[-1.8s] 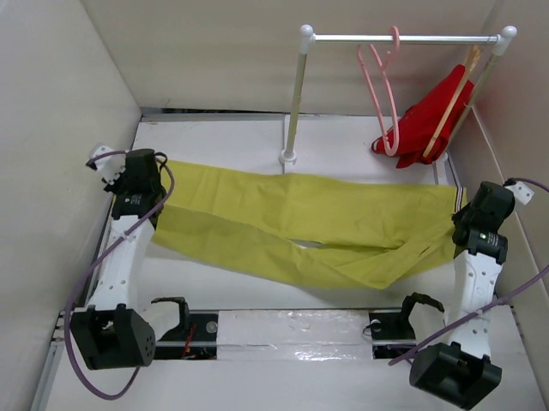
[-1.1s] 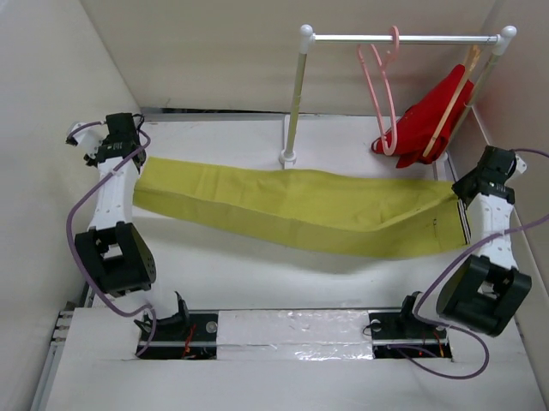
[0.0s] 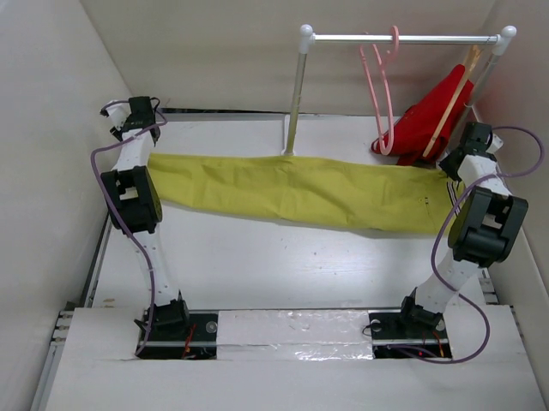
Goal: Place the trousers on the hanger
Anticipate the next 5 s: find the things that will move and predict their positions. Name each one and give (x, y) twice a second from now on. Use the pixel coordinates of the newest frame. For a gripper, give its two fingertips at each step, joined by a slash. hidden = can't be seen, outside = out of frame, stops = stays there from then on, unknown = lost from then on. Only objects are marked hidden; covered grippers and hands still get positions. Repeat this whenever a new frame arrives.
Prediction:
yellow-green trousers: (316, 192) (316, 192) (316, 192) (316, 192) (316, 192) (296, 202) (282, 213) (276, 218) (272, 218) (249, 217) (238, 215)
robot's left gripper: (128, 151)/(133, 146) (140, 164)/(152, 152) (146, 203)/(159, 187) (155, 214)/(168, 197) (162, 197)/(164, 194) (143, 210)/(145, 208) (128, 215)/(143, 202) (247, 174)/(250, 173) (269, 213)/(272, 213) (255, 229)/(257, 228) (259, 243)/(261, 243)
robot's right gripper: (448, 170)/(451, 173) (443, 155)/(457, 173) (400, 194)/(415, 207) (410, 218)/(425, 236) (418, 222)/(419, 223) (421, 222)/(421, 222) (420, 227)/(438, 246) (440, 231)/(450, 253) (446, 233)/(446, 233) (374, 207)/(374, 207) (338, 191)/(338, 191)

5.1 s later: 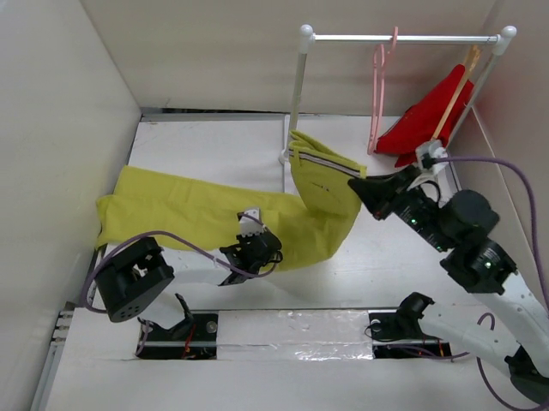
yellow-green trousers: (236, 214) (305, 218) (305, 229) (276, 240) (268, 248) (267, 247) (264, 240) stops
robot's left gripper: (263, 245)/(265, 244) (349, 244)/(352, 244) (288, 213)/(295, 212) (191, 168)/(197, 166) (192, 194)/(200, 191) (240, 219)/(247, 216) (215, 231)/(221, 226) (227, 216)/(229, 215) (272, 213)/(275, 213) (264, 220)/(268, 219) (277, 204)/(290, 205)
robot's right gripper: (351, 177)/(351, 177) (398, 156)/(398, 156) (350, 138)/(350, 138) (231, 168)/(232, 167) (233, 230)/(234, 229) (333, 244)/(333, 244) (324, 226)/(324, 226) (338, 185)/(338, 185) (378, 100)/(411, 97) (378, 123)/(379, 123) (389, 118)/(389, 118)

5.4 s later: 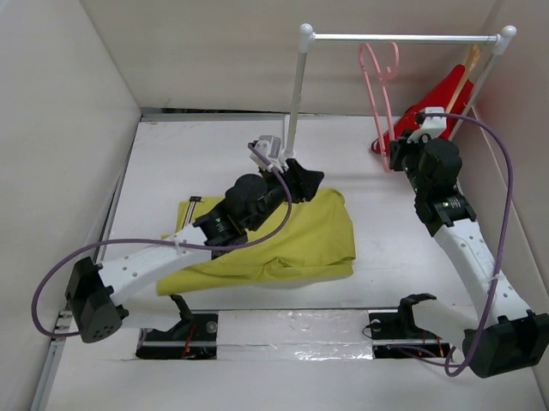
pink plastic hanger: (380, 102) (361, 152) (355, 177) (355, 197) (359, 233) (342, 232) (342, 230) (338, 229) (339, 232) (338, 232) (347, 237)
robot's left gripper: (307, 171)/(322, 173) (347, 148)/(367, 151) (351, 153)/(368, 155) (347, 167)/(350, 167) (341, 216)/(344, 216) (316, 217)/(319, 216) (315, 216)/(318, 215) (311, 214)/(313, 213) (310, 217)/(313, 216) (311, 217)/(314, 216) (319, 222)/(321, 221)
robot's right gripper: (392, 141)/(392, 141) (375, 191)/(375, 191) (366, 212)/(366, 212) (362, 214)/(380, 212) (365, 219)/(365, 219) (347, 239)/(359, 237) (341, 237)/(354, 235) (341, 234)/(348, 233) (344, 238)/(350, 237) (341, 241)/(348, 239) (333, 228)/(350, 222)

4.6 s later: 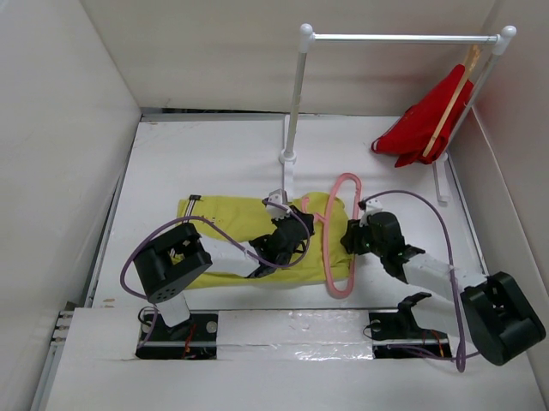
yellow-green trousers: (259, 241) (259, 241) (259, 241) (259, 241) (259, 241) (259, 241) (257, 242) (282, 236) (301, 234) (317, 229) (310, 234)
pink plastic hanger: (338, 231) (347, 238) (345, 239) (341, 237) (340, 236) (340, 236) (341, 235) (326, 233) (316, 236) (304, 237) (301, 232)
robot's left gripper: (310, 217)/(313, 216) (319, 222)/(322, 222) (316, 224)/(318, 223) (310, 220)/(313, 219) (308, 221)/(311, 220) (310, 220)/(313, 219) (309, 219)/(312, 219) (298, 217)/(301, 217) (284, 231)/(287, 230) (276, 226)/(279, 226) (288, 212)/(292, 212)
robot's right gripper: (339, 240)/(348, 238) (335, 226)/(350, 222) (340, 230)/(351, 228) (332, 237)/(346, 235) (339, 225)/(351, 223) (338, 226)/(349, 225) (333, 233)/(333, 233) (359, 219)/(359, 219) (382, 209)/(382, 209) (392, 191)/(392, 191) (385, 204)/(390, 205)

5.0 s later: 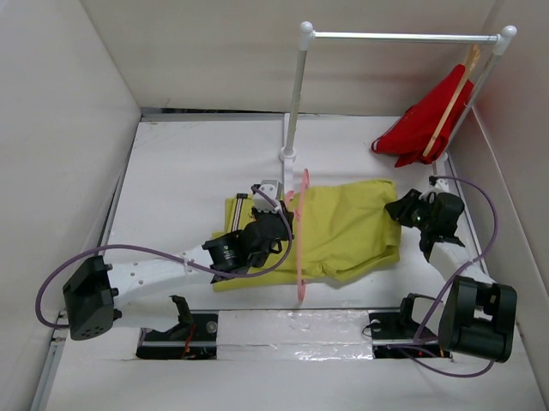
yellow-green trousers: (310, 234) (303, 239) (311, 234) (317, 218) (332, 187) (335, 182) (336, 163) (364, 137) (367, 133) stops
pink plastic hanger: (301, 232) (304, 226) (316, 213) (324, 195) (336, 162) (334, 151) (348, 128) (372, 97) (377, 89) (373, 90) (369, 86)
robot's left gripper: (288, 212)/(292, 212) (295, 202)/(299, 202) (302, 180)/(306, 180) (314, 163)/(319, 163) (334, 125)/(339, 126) (320, 103)/(348, 108) (283, 132)/(310, 136) (265, 184)/(287, 185) (266, 201)/(287, 201) (267, 209)/(287, 209) (253, 205)/(275, 204)
robot's right gripper: (385, 204)/(390, 205) (322, 219)/(337, 211) (306, 214)/(325, 205) (291, 219)/(296, 217) (308, 183)/(310, 183) (305, 179)/(306, 180) (327, 138)/(328, 140) (349, 105)/(349, 107) (358, 93)/(358, 95) (355, 97)/(356, 101) (370, 106)/(383, 108)

